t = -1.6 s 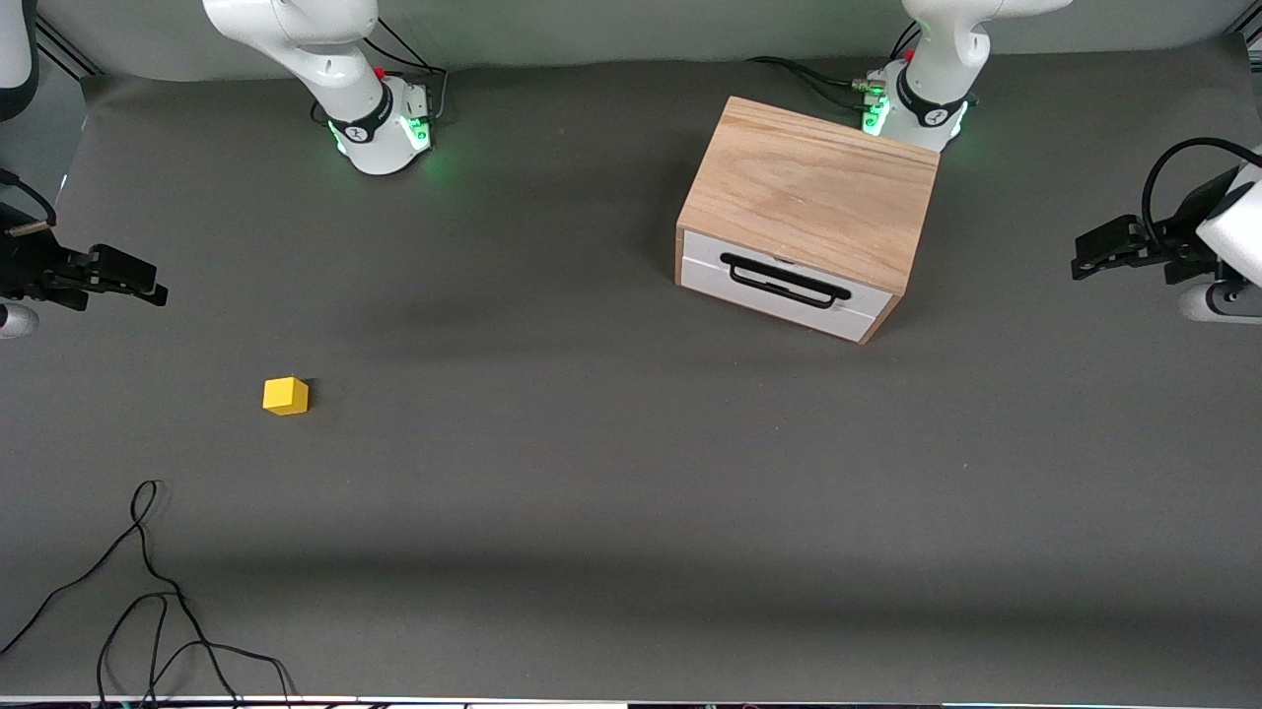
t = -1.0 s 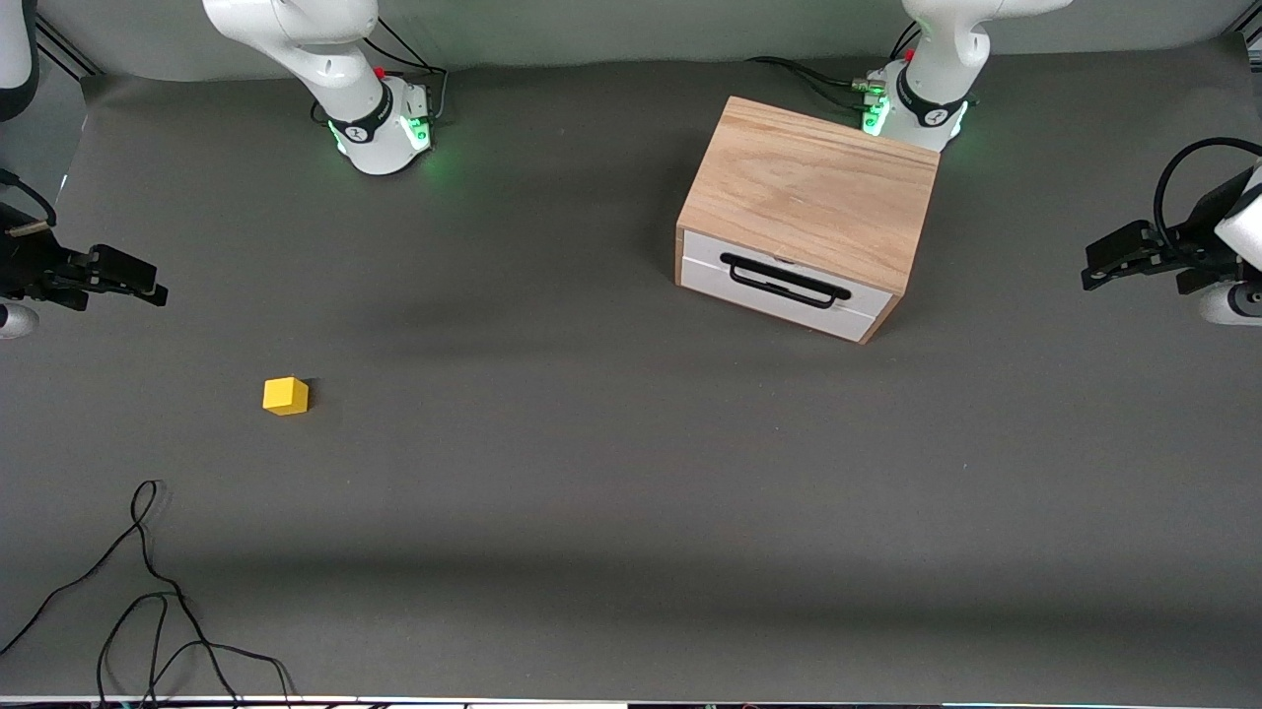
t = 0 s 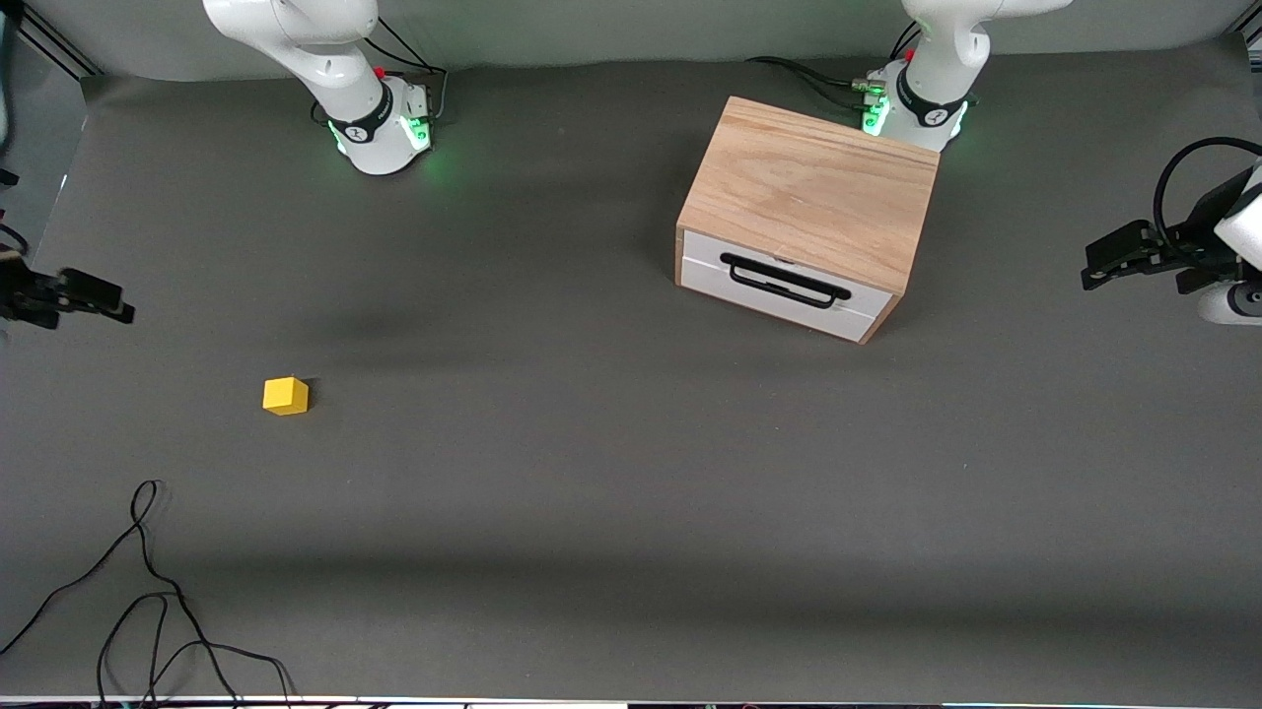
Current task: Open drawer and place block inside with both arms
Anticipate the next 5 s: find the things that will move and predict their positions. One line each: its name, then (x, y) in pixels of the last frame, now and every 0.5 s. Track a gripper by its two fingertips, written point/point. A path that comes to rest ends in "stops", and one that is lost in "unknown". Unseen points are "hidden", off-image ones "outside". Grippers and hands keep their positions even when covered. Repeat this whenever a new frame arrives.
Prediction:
yellow block: (286, 396) (286, 396) (286, 396) (286, 396) (286, 396) (286, 396) (258, 391) (186, 372) (154, 336) (182, 320) (176, 317)
robot's left gripper: (1088, 282)/(1177, 284) (1088, 282)/(1177, 284) (1088, 282)/(1177, 284) (1088, 281)/(1177, 284) (1088, 281)/(1176, 283) (1082, 284)/(1169, 286) (999, 293)/(1074, 269) (871, 315)/(927, 271) (782, 325)/(823, 275) (781, 339)/(816, 293) (782, 334)/(816, 288)
robot's right gripper: (60, 321)/(129, 316) (158, 365)/(217, 360) (225, 383)/(278, 379) (243, 390)/(294, 387) (259, 394)/(307, 391) (273, 396)/(301, 395) (257, 398)/(286, 396) (169, 370)/(203, 366) (135, 333)/(174, 328) (173, 318)/(213, 316) (157, 313)/(198, 314)

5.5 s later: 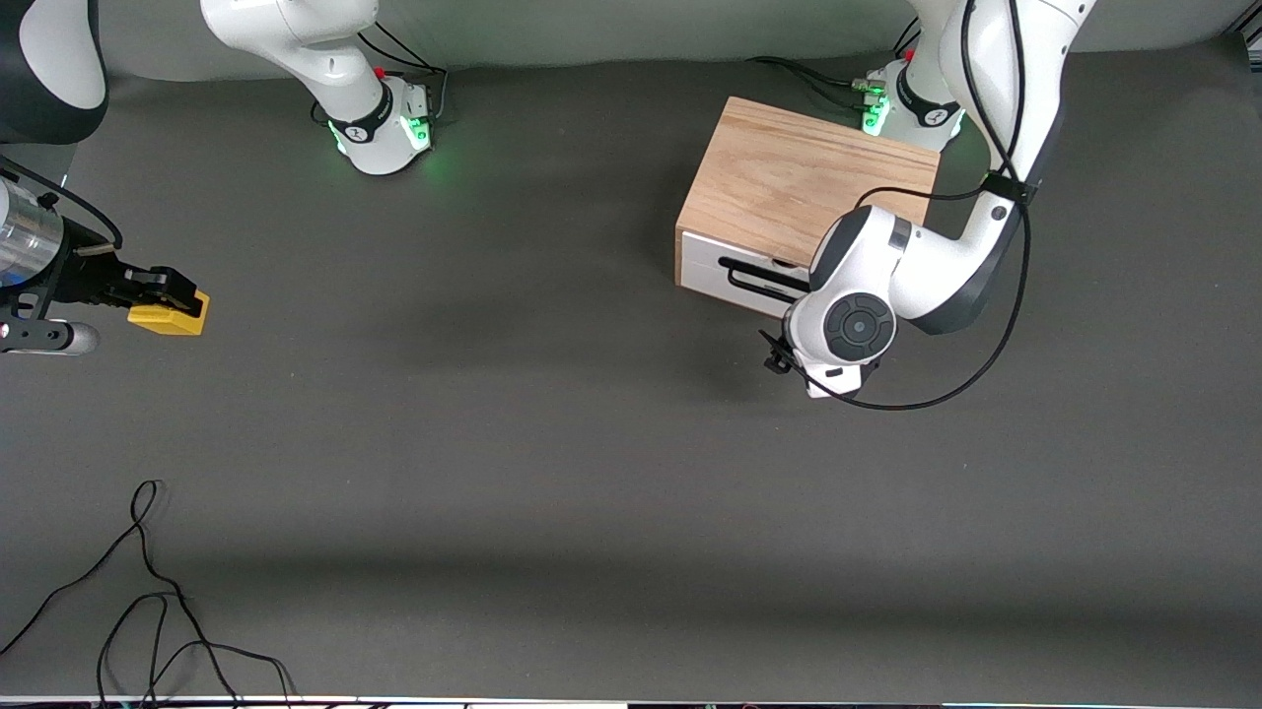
yellow block: (170, 311) (165, 311) (160, 311) (158, 311) (159, 311) (161, 311) (213, 307) (333, 300) (480, 294) (627, 287) hidden
white-fronted wooden drawer: (797, 242) (791, 258) (785, 274) (781, 285) (778, 294) stops
robot's left gripper: (779, 349)/(809, 302) (775, 380)/(802, 331) (770, 403)/(794, 354) (765, 423)/(789, 373) (762, 440)/(785, 389) (810, 410)/(854, 357) (1001, 353)/(1074, 318) (1102, 325)/(1193, 319) (1073, 281)/(1164, 281) (1065, 274)/(1155, 275) (1039, 250)/(1130, 252)
robot's right gripper: (155, 308)/(196, 309) (154, 307)/(195, 309) (144, 307)/(184, 309) (145, 307)/(186, 309) (147, 307)/(187, 309) (147, 307)/(188, 309) (180, 306)/(221, 307) (319, 282)/(361, 285) (500, 271)/(540, 279) (631, 283)/(667, 293) (682, 276)/(715, 286)

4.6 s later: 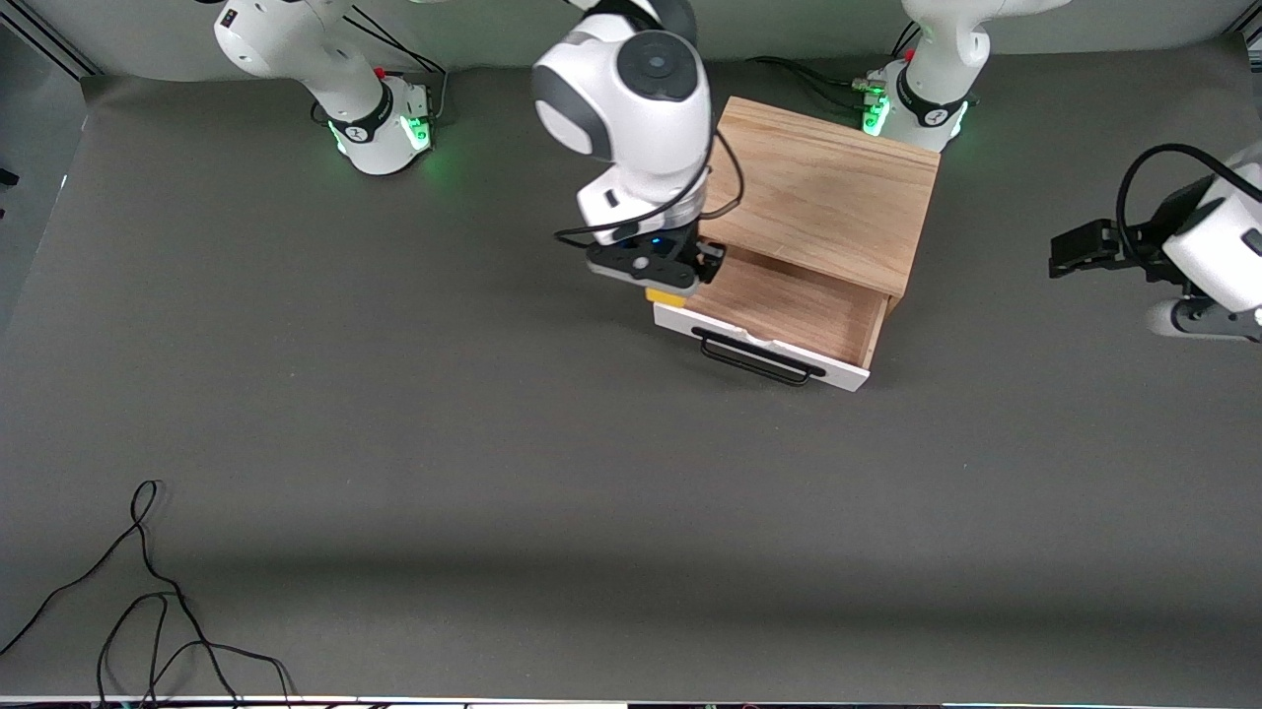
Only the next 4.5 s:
yellow block: (670, 286) hidden hidden hidden hidden (710, 291) stops
robot's left gripper: (1056, 269)/(1146, 272) (1043, 246)/(1133, 247) (1044, 252)/(1133, 255) stops
robot's right gripper: (651, 277)/(687, 287) (693, 277)/(726, 287) (697, 281)/(728, 292) (692, 289)/(723, 300) (690, 260)/(744, 280) (622, 229)/(684, 256) (422, 266)/(493, 287) (205, 282)/(276, 289) (78, 292)/(149, 294) (74, 298)/(146, 299)

